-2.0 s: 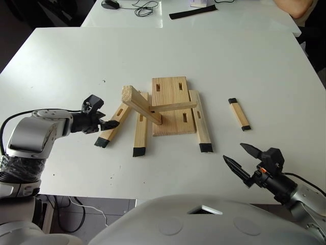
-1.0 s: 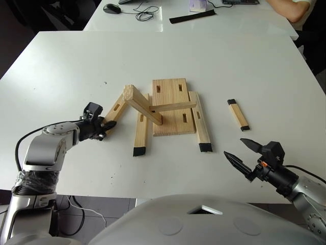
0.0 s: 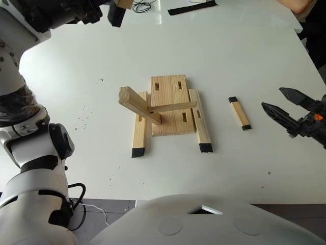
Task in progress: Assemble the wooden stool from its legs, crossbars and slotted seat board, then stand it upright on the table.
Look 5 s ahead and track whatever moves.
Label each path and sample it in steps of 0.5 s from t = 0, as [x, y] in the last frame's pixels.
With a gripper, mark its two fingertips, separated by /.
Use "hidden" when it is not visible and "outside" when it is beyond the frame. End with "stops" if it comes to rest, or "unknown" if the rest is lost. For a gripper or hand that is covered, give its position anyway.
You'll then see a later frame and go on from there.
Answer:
wooden stool leg: [139, 105] [139, 105] [139, 105] [139, 105] hidden hidden [139, 105] [139, 105] [139, 105] [138, 107] [136, 113]
wooden stool leg: [127, 0] [201, 33] [224, 45] [237, 53] [238, 59] [252, 73] [265, 88] [252, 94] [233, 98] [221, 104] [221, 114]
short wooden crossbar: [173, 107] [173, 107] [173, 107] [173, 107] [173, 107] [173, 107] [173, 107] [173, 107] [173, 107] [172, 109] [172, 116]
left gripper: [125, 0]/[140, 0] [174, 36]/[188, 65] [174, 67]/[185, 93] [179, 77]/[189, 105] [181, 83]/[189, 109] [165, 45]/[175, 62] [148, 8]/[161, 15] [143, 21]/[154, 30] [140, 48]/[149, 60] [139, 65]/[147, 80] [141, 68]/[148, 82]
right gripper: [279, 88]/[261, 103] [271, 26]/[263, 61] [252, 39]/[255, 52] [221, 28]/[231, 60] [218, 44]/[224, 63] [235, 59]/[237, 78] [251, 75]/[251, 92] [240, 82]/[237, 99] [223, 88]/[217, 103] [211, 95]/[204, 110] [209, 104]/[203, 120]

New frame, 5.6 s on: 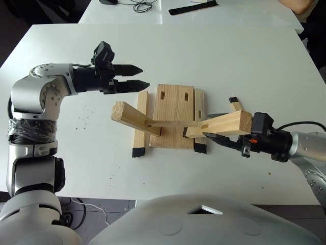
wooden stool leg: [134, 119] [133, 121] [133, 124] [132, 125] [130, 124] [131, 123] [131, 122] [132, 118] [134, 115] [136, 113] [139, 111]
wooden stool leg: [220, 125] [218, 126] [217, 127] [215, 125] [214, 121] [215, 122] [214, 122] [211, 121] [209, 118] [206, 114] [204, 109]
short wooden crossbar: [171, 124] [171, 126] [171, 129] [171, 130] [170, 129] [170, 129] [170, 129] [169, 125] [170, 122] [170, 119] [171, 117]
left gripper: [143, 70]/[150, 85] [147, 76]/[153, 90] [150, 82]/[157, 96] [146, 81]/[153, 95] [131, 69]/[139, 84] [117, 94]/[118, 115] [127, 111]/[127, 139] [141, 109]/[139, 132] [148, 107]/[147, 127] [150, 105]/[151, 125] [152, 103]/[155, 122]
right gripper: [207, 116]/[202, 133] [205, 117]/[201, 135] [203, 119]/[201, 137] [201, 118]/[200, 136] [199, 115]/[199, 132] [200, 116]/[199, 133] [199, 116]/[198, 133] [197, 116]/[196, 132] [195, 114]/[194, 130] [193, 110]/[193, 125] [191, 106]/[192, 121]

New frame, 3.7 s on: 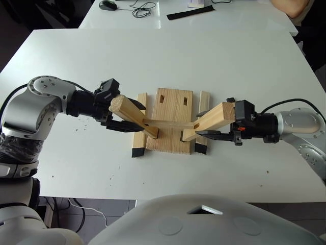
slotted wooden seat board: [171, 120] [171, 119] [171, 117] [171, 115] [172, 115] [182, 117] [181, 116] stops
wooden stool leg: [132, 116] [135, 114] [137, 112] [140, 111] [143, 110] [153, 113] [149, 110] [149, 109] [149, 108] [151, 110] [151, 109]
wooden stool leg: [210, 121] [208, 116] [205, 112] [203, 107] [206, 109] [223, 117] [218, 116] [217, 116] [217, 116] [220, 115] [219, 114]
wooden stool leg: [203, 122] [203, 123] [204, 123] [205, 124] [205, 124] [208, 123] stops
short wooden crossbar: [169, 124] [170, 121] [171, 118] [172, 115] [174, 115] [185, 121] [182, 119] stops
left gripper: [146, 109]/[144, 129] [149, 107]/[148, 126] [151, 105]/[153, 123] [153, 103]/[157, 120] [158, 101]/[162, 119] [169, 105]/[172, 126] [162, 105]/[167, 123] [162, 104]/[167, 122] [162, 103]/[167, 121] [166, 105]/[172, 123] [157, 108]/[167, 124]
right gripper: [196, 116]/[195, 132] [194, 112]/[194, 128] [192, 108]/[193, 123] [191, 104]/[192, 119] [194, 105]/[194, 119] [201, 126]/[197, 141] [250, 118]/[241, 138] [238, 55]/[226, 76] [223, 8]/[209, 30] [253, 52]/[235, 62] [306, 76]/[282, 75]

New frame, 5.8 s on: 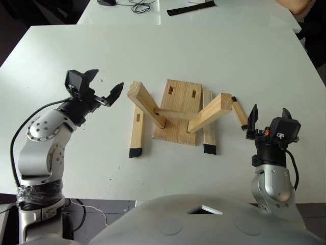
slotted wooden seat board: [180, 112] [185, 114] [186, 115] [184, 114] [181, 114] [181, 114] [180, 115] [180, 115] [180, 115] [183, 117] [190, 121]
wooden stool leg: [146, 104] [159, 111] [161, 112] [153, 112] [148, 107] [148, 107] [147, 107] [147, 107] [147, 107] [149, 104] [154, 99]
wooden stool leg: [211, 113] [227, 113] [229, 113] [221, 111] [214, 114] [213, 114] [212, 115] [211, 115] [210, 115] [208, 118] [203, 126]
wooden stool leg: [139, 125] [139, 125] [139, 125] [139, 125] [139, 125] [137, 124] [133, 124] [129, 124] stops
wooden stool leg: [209, 122] [212, 122] [213, 122] [213, 122] [213, 122] [217, 123] [226, 126] [235, 128] [243, 131] [247, 132] [248, 132]
short wooden crossbar: [178, 114] [191, 118] [193, 119] [185, 118] [180, 116] stops
short wooden crossbar: [239, 114] [239, 114] [239, 114] hidden hidden hidden hidden [241, 115] [248, 115] [252, 116] [253, 116]
left gripper: [99, 70]/[124, 82] [133, 83]/[151, 107] [93, 85]/[121, 98] [115, 86]/[143, 100] [127, 81]/[150, 99] [127, 87]/[146, 106] [127, 96]/[145, 113] [128, 103]/[146, 118] [132, 103]/[150, 120] [137, 104]/[154, 123] [144, 108]/[159, 128]
right gripper: [284, 108]/[256, 104] [271, 89]/[243, 88] [308, 108]/[277, 103] [264, 98]/[237, 101] [238, 97]/[216, 102] [242, 99]/[222, 105] [244, 105]/[224, 111] [246, 109]/[226, 116] [248, 108]/[228, 114] [242, 107]/[223, 116] [220, 109]/[209, 124]

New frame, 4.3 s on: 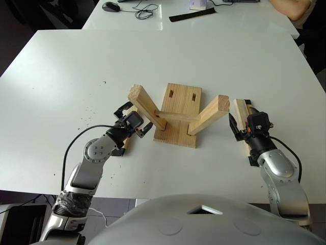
slotted wooden seat board: [180, 115] [187, 119] [194, 123] [205, 135] [206, 140] [207, 141] [205, 138] [195, 129] [190, 125] stops
wooden stool leg: [147, 107] [152, 101] [157, 96] [175, 88] [182, 87] [184, 87] [191, 79] [183, 69] [178, 65] [179, 65] [173, 67]
wooden stool leg: [210, 115] [205, 123] [200, 131] [175, 137] [171, 135] [170, 135] [167, 118] [202, 87] [229, 74] [230, 73] [224, 71]
short wooden crossbar: [178, 116] [178, 117] [179, 118] [178, 114] [180, 115] [181, 115] [182, 105] [193, 85] [201, 77] [202, 77] [197, 77]
left gripper: [133, 103]/[153, 121] [141, 107]/[157, 126] [149, 111]/[161, 131] [151, 111]/[161, 131] [148, 116]/[157, 138] [156, 129]/[162, 153] [163, 125]/[171, 147] [160, 103]/[171, 122] [157, 100]/[168, 118] [157, 111]/[167, 130] [152, 103]/[164, 124]
right gripper: [250, 107]/[229, 113] [229, 108]/[215, 121] [207, 110]/[201, 129] [199, 115]/[193, 134] [230, 105]/[219, 123] [243, 106]/[232, 123] [239, 111]/[228, 127] [216, 118]/[208, 136] [217, 115]/[209, 132] [225, 107]/[214, 122] [250, 103]/[233, 115]

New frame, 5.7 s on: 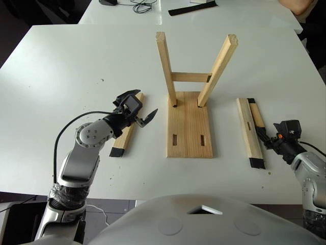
short wooden crossbar: [257, 115] [256, 115] [256, 115] [261, 105] [261, 67] [210, 69] [195, 85] [191, 89] [192, 92] [186, 93] [161, 89]
left gripper: [141, 90]/[158, 109] [146, 95]/[162, 114] [148, 93]/[164, 111] [146, 77]/[163, 97] [162, 62]/[175, 84] [194, 73]/[206, 90] [196, 78]/[207, 97] [202, 79]/[209, 96] [205, 83]/[208, 93] [198, 84]/[202, 94] [170, 81]/[172, 89]
right gripper: [274, 124]/[255, 126] [270, 121]/[253, 123] [262, 119]/[250, 121] [268, 111]/[258, 112] [271, 76]/[262, 81] [225, 77]/[220, 89] [211, 92]/[208, 104] [210, 97]/[207, 109] [210, 99]/[208, 112] [210, 103]/[207, 116] [215, 114]/[211, 127]

